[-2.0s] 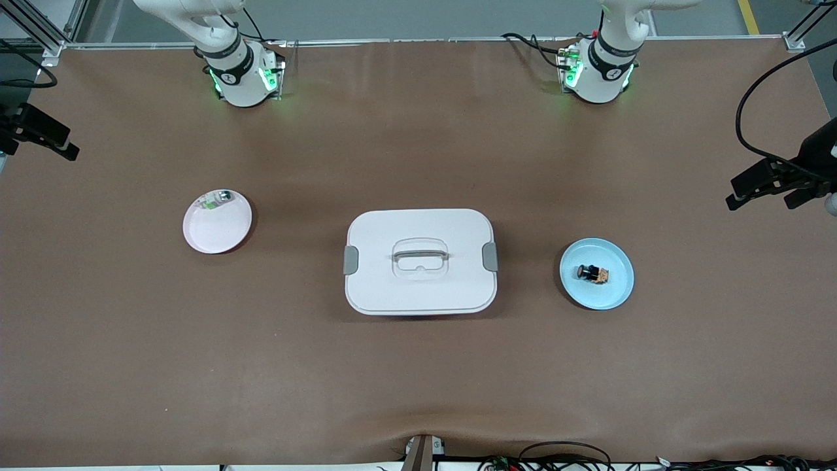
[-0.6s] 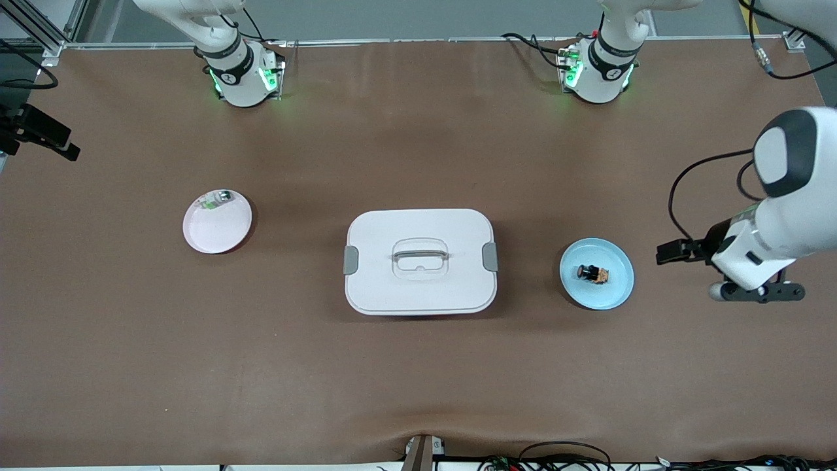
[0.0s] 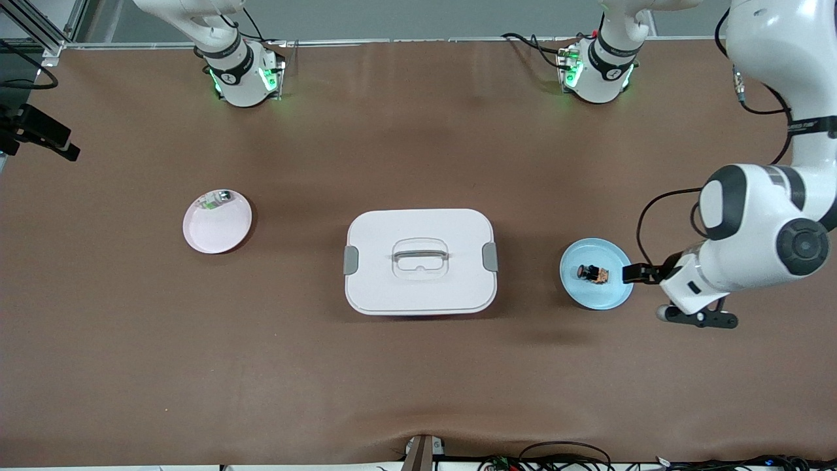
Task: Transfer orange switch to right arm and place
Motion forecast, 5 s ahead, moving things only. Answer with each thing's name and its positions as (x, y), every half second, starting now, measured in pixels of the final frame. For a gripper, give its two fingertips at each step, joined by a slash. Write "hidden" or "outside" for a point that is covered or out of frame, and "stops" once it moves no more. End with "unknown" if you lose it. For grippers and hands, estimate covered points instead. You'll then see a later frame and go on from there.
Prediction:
orange and black switch: (592, 273) (592, 273) (592, 273) (592, 273) (592, 273) (592, 273) (592, 273) (590, 271) (590, 271) (597, 267) (599, 252)
robot's left gripper: (628, 279)/(669, 284) (604, 281)/(643, 289) (590, 275)/(626, 284) (582, 272)/(617, 281) (579, 267)/(613, 277) (577, 268)/(610, 278) (576, 270)/(609, 279) (579, 271)/(604, 279) (578, 272)/(603, 279) (587, 273)/(613, 277) (591, 252)/(617, 247)
robot's right gripper: (19, 150)/(75, 155) (19, 150)/(75, 155) (16, 150)/(71, 155) (14, 149)/(69, 155) (12, 149)/(68, 156) (12, 150)/(68, 156) (13, 150)/(68, 156) (14, 151)/(69, 157) (13, 151)/(68, 157) (11, 151)/(66, 157) outside/(55, 157)

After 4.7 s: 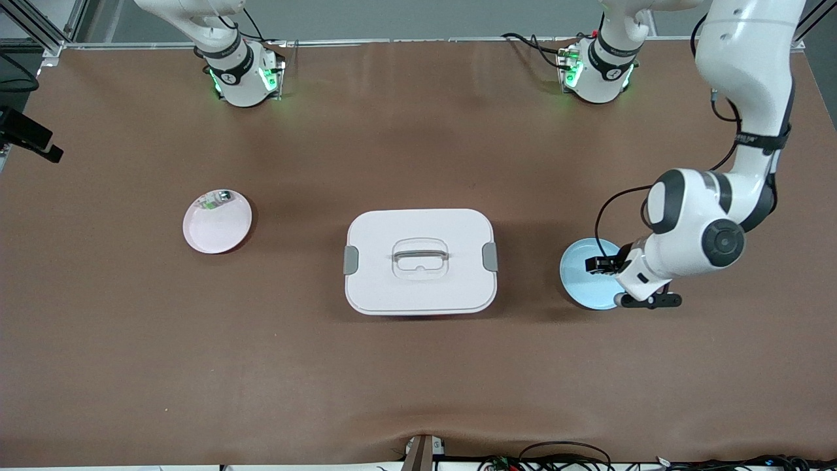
orange and black switch: (602, 264) (597, 244) (580, 223) (526, 198) (450, 174) (395, 160) (381, 156) stops
robot's left gripper: (591, 268)/(617, 268) (590, 245)/(615, 234) (569, 235)/(586, 213) (523, 221)/(531, 189) (443, 198)/(450, 163) (385, 182)/(391, 148) (374, 178)/(381, 145) stops
robot's right gripper: (3, 150)/(58, 157) outside/(50, 156) outside/(54, 156) (42, 139)/(89, 136) (96, 121)/(131, 104) (159, 105)/(189, 85) (191, 99)/(219, 76) (209, 99)/(232, 72) (215, 93)/(235, 63) (236, 85)/(252, 54) (287, 91)/(306, 62)

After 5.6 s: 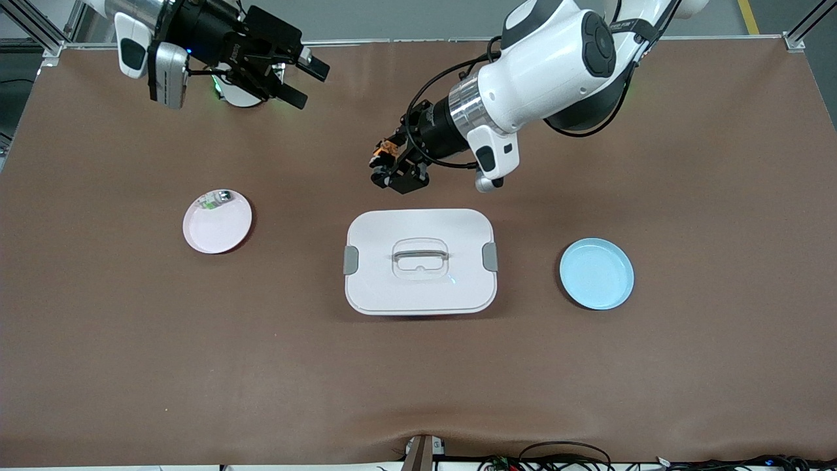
robot's right gripper: (307, 102)/(327, 76) (319, 110)/(341, 85) (329, 122)/(352, 100) (342, 131)/(367, 111) (348, 144)/(373, 127) (348, 155)/(374, 139) (357, 158)/(384, 143) (363, 162)/(389, 147) (372, 163)/(400, 148) (379, 162)/(407, 147) (381, 162)/(409, 148)

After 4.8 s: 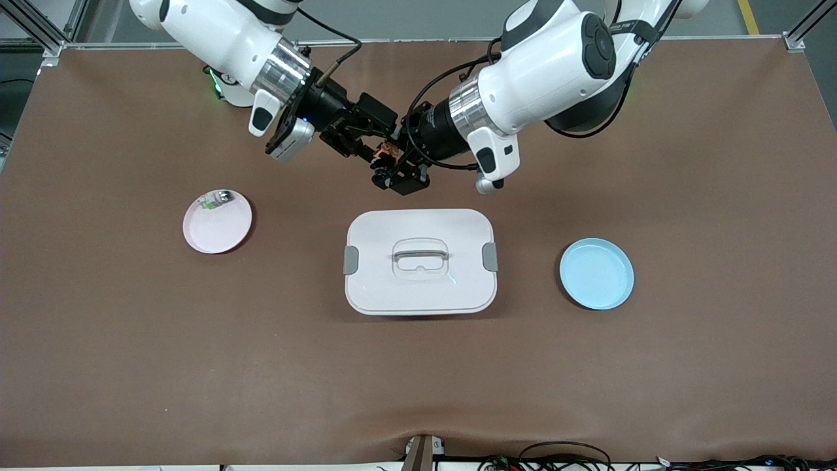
orange and black switch: (385, 161) (385, 161) (385, 163) (386, 165) (386, 165) (384, 168) (382, 171) (357, 176) (274, 193) (230, 203) (211, 206)
robot's left gripper: (379, 184)/(385, 151) (379, 184)/(385, 151) (380, 185)/(386, 152) (381, 185)/(387, 152) (381, 185)/(386, 152) (383, 195)/(390, 151) (384, 197)/(391, 153) (410, 204)/(429, 167) (485, 206)/(518, 181) (605, 234)/(650, 228) (723, 232)/(769, 229)
robot's right gripper: (381, 161)/(409, 147) (382, 163)/(410, 149) (388, 165)/(408, 155) (394, 166)/(405, 161) (394, 166)/(405, 161) (394, 165)/(404, 161) (394, 166)/(403, 162) (369, 168)/(378, 165) (278, 182)/(290, 179) (226, 194)/(242, 189) (203, 203)/(218, 193)

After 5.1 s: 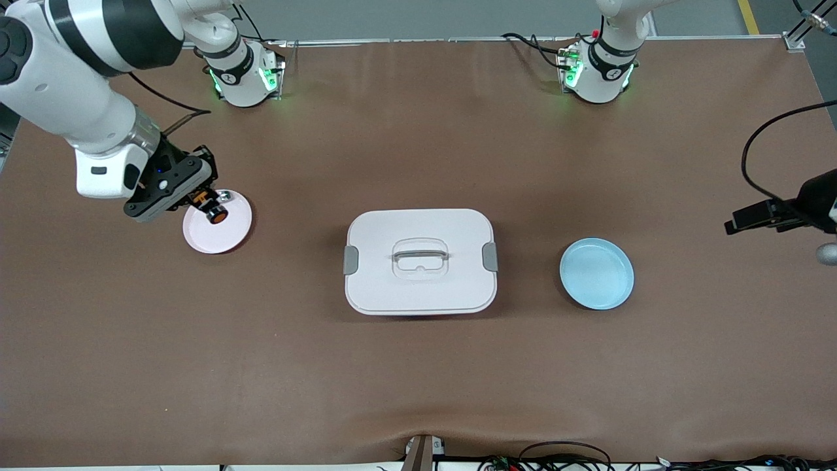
orange and black switch: (209, 207) (200, 224) (203, 223) (207, 222) (209, 221) (212, 220) (216, 219) (221, 221) stops
robot's left gripper: (729, 228)/(776, 226) (726, 196)/(776, 193) (711, 194)/(763, 194) (718, 193)/(769, 193) (732, 180)/(786, 180) stops
robot's right gripper: (200, 205)/(214, 195) (190, 227)/(199, 214) (194, 230)/(202, 217) (198, 229)/(204, 217) (192, 223)/(197, 212) (204, 226)/(208, 215) (207, 223)/(211, 213) (213, 225)/(217, 215) (215, 229)/(220, 216) (210, 239)/(222, 211) (218, 229)/(229, 200)

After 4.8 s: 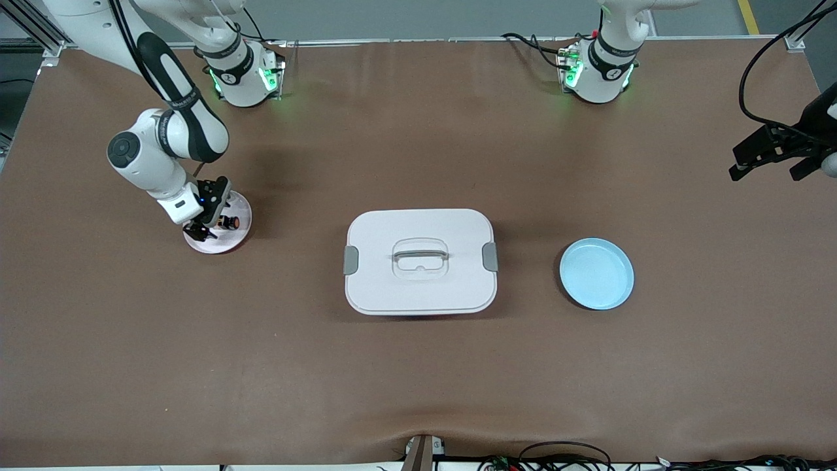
robot's right gripper: (213, 236)/(225, 207) (216, 228)/(226, 197) (192, 237)/(202, 202) (142, 233)/(171, 202) (90, 240)/(136, 216) (46, 228)/(99, 221) (13, 227)/(68, 225) (11, 204)/(65, 203) outside/(53, 157) (1, 142)/(57, 143) (17, 147)/(74, 146)

